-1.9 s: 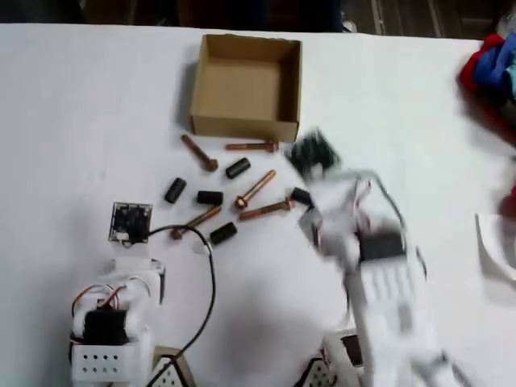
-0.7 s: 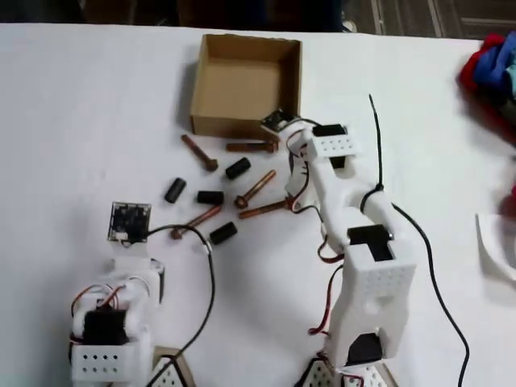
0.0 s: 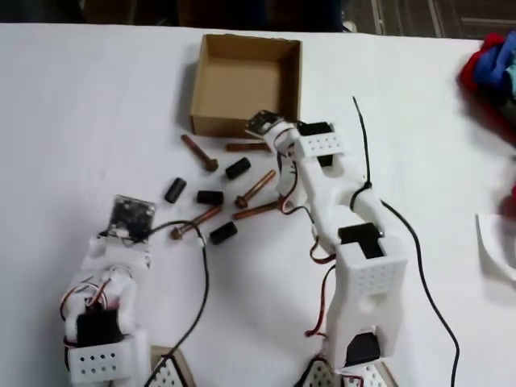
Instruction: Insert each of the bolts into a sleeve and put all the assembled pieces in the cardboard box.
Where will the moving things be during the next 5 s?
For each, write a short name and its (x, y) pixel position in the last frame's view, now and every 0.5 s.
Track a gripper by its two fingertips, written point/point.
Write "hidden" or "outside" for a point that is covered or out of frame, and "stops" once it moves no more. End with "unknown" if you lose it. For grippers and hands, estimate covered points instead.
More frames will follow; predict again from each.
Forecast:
left gripper: (119, 239)/(133, 240) (115, 232)/(128, 234) (113, 229)/(127, 231) (113, 229)/(127, 231) (113, 229)/(127, 231) (113, 229)/(127, 232) (112, 235)/(126, 238) (117, 243)/(131, 249) (147, 237)/(165, 250) (162, 223)/(177, 240) (164, 220)/(177, 237)
right gripper: (293, 204)/(311, 192) (292, 203)/(310, 191) (291, 203)/(309, 191) (291, 207)/(311, 195) (302, 208)/(318, 198) (307, 210)/(319, 199) (316, 209)/(328, 199) (329, 223)/(341, 214) (333, 236)/(346, 227) stops

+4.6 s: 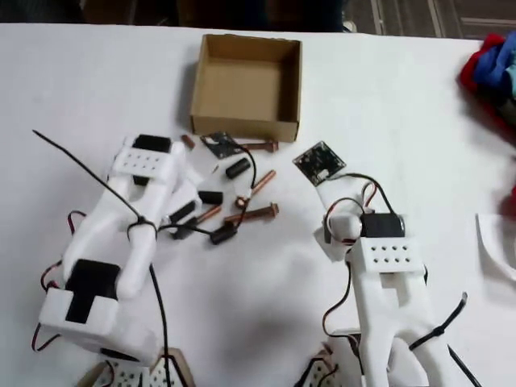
copper bolt: (195, 223) (195, 223) (195, 223) (185, 241) (174, 242) (167, 232) (161, 224) (159, 220) (159, 220) (159, 220) (158, 214)
left gripper: (164, 220)/(177, 237) (164, 220)/(177, 237) (164, 219)/(176, 236) (153, 233)/(162, 252) (140, 234)/(149, 253) (132, 228)/(144, 246) (131, 223)/(147, 237) (131, 223)/(154, 229) (144, 233)/(171, 234) (147, 249)/(174, 247) (143, 246)/(169, 242)

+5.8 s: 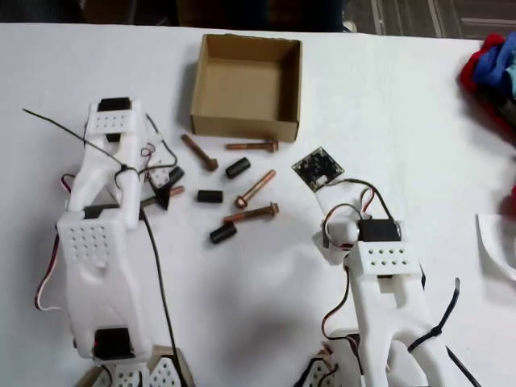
copper bolt: (156, 198) (153, 190) (152, 188) (150, 194) (148, 209) (148, 223) (152, 218) (155, 208) (158, 207) (170, 190) hidden
black sleeve: (173, 178) (170, 172) (167, 168) (163, 164) (163, 164) (163, 164) (163, 164) (163, 164) (163, 164) hidden hidden
left gripper: (140, 218)/(167, 210) (147, 205)/(173, 195) (141, 195)/(165, 182) (134, 192)/(155, 181) (135, 209)/(151, 203) (139, 224)/(152, 222) (145, 218)/(156, 218) (148, 205)/(162, 206) (152, 200)/(168, 202) (164, 192)/(177, 194) (177, 185)/(187, 188)
right gripper: (332, 242)/(344, 232) (332, 240)/(344, 230) (331, 239)/(343, 229) (330, 239)/(342, 230) (330, 239)/(342, 230) (330, 239)/(342, 230) (330, 239)/(342, 230) (330, 239)/(342, 230) (330, 239)/(342, 230) (328, 240)/(340, 231) (310, 238)/(323, 229)

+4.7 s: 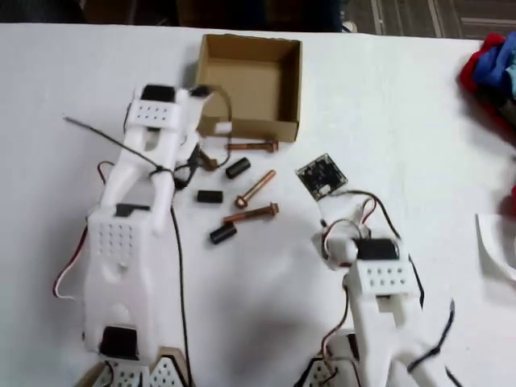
copper bolt: (177, 179) hidden hidden (274, 127) (284, 126) hidden hidden (296, 146) (287, 82) (274, 59) (275, 75)
black sleeve: hidden hidden hidden (280, 174) (280, 173) (281, 174) (285, 167) (296, 150) hidden (272, 55) (274, 74)
left gripper: (171, 187)/(181, 189) (181, 184)/(192, 187) (225, 161)/(238, 165) (263, 141)/(276, 147) (270, 140)/(283, 146) (255, 151)/(273, 157) (231, 139)/(257, 150) (178, 131)/(215, 141) (121, 180)/(156, 183) (115, 200)/(151, 200) (115, 202)/(152, 201)
right gripper: (327, 241)/(339, 231) (299, 235)/(312, 227) (284, 204)/(298, 196) (272, 179)/(287, 170) (270, 178)/(286, 169) (272, 177)/(288, 170) (277, 169)/(293, 163) (288, 152)/(304, 148) (279, 87)/(294, 84) (267, 64)/(282, 62) (266, 79)/(283, 77)

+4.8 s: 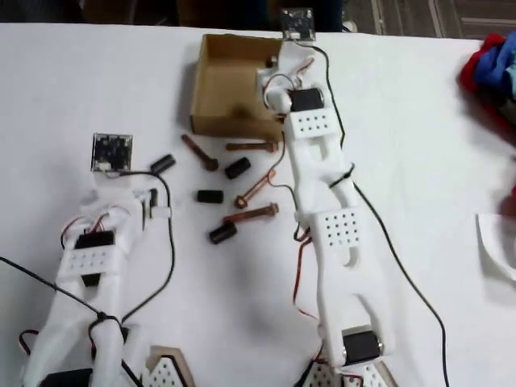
copper bolt: (275, 69) (274, 84) hidden hidden hidden hidden (286, 100) stops
copper bolt: (252, 214) (252, 214) (252, 214) (252, 214) (252, 214) (252, 214) (252, 214) (252, 214) (251, 214) (251, 221) (253, 232)
copper bolt: (255, 189) (255, 189) (255, 189) (255, 189) (255, 189) (255, 189) (255, 189) (255, 189) (256, 191) (263, 199) (270, 208)
black sleeve: (274, 68) (274, 82) hidden hidden hidden hidden (285, 103) stops
black sleeve: (237, 168) (237, 168) (237, 168) (237, 168) (237, 168) (237, 168) (237, 170) (237, 173) (241, 177) (249, 189) (251, 195)
black sleeve: (223, 233) (223, 233) (223, 233) (223, 233) (223, 233) (223, 233) (223, 233) (223, 233) (223, 233) (224, 237) (226, 244)
left gripper: (115, 202)/(152, 201) (115, 202)/(152, 201) (106, 202)/(144, 198) (98, 203)/(135, 196) (92, 203)/(128, 194) stops
right gripper: (267, 73)/(282, 72) (265, 87)/(285, 85) (255, 111)/(274, 106) (244, 134)/(263, 127) (234, 155)/(254, 146) (227, 162)/(248, 156) (225, 172)/(247, 167) (227, 177)/(249, 173) (232, 182)/(253, 177) (241, 195)/(258, 186) (245, 201)/(260, 192)

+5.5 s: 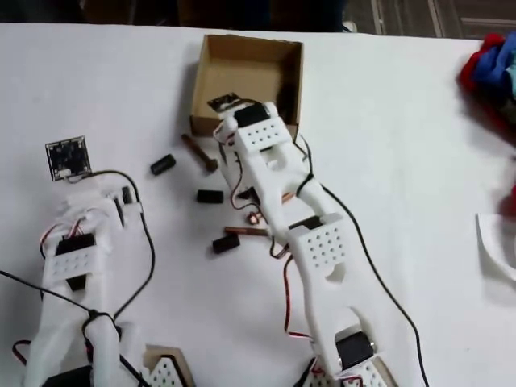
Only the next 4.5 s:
copper bolt: (200, 153) (200, 153) (200, 153) (200, 153) (200, 153) (200, 153) hidden hidden hidden (217, 164)
black sleeve: (251, 193) (251, 195) (266, 182) hidden hidden hidden hidden hidden hidden hidden
left gripper: (92, 203)/(127, 194) (92, 204)/(128, 195) (101, 202)/(137, 198) (140, 167)/(167, 182) (168, 152)/(179, 177) (182, 143)/(184, 168) (187, 144)/(189, 167) (193, 147)/(194, 169) (197, 152)/(197, 170) (194, 155)/(197, 165)
right gripper: (244, 198)/(259, 190) (245, 200)/(259, 192) (259, 187)/(274, 180) (329, 183)/(344, 180) (350, 202)/(366, 200) (362, 211)/(378, 211) (368, 213)/(383, 213) (371, 214)/(386, 214) stops

